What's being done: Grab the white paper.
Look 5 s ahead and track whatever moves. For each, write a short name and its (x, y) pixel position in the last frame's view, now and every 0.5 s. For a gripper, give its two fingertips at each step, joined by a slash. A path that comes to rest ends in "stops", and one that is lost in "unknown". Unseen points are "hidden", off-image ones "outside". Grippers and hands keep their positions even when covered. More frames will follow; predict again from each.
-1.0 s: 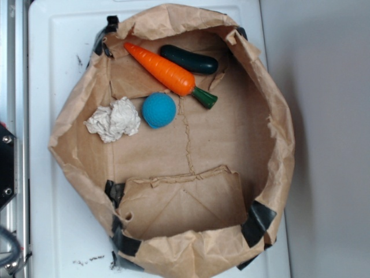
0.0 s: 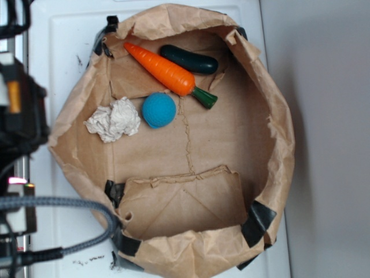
crumpled white paper: (114, 119) (114, 119) (114, 119) hidden (114, 119) (114, 119) (114, 119) (114, 119) (114, 119) (116, 117) (122, 114)
black robot gripper: outside outside (14, 153)/(20, 101) (95, 135)/(106, 78) (124, 130)/(133, 78) (128, 129)/(137, 78) (125, 129)/(135, 80) (118, 132)/(130, 86) (116, 132)/(128, 88) (117, 130)/(124, 99) (125, 124)/(130, 103)

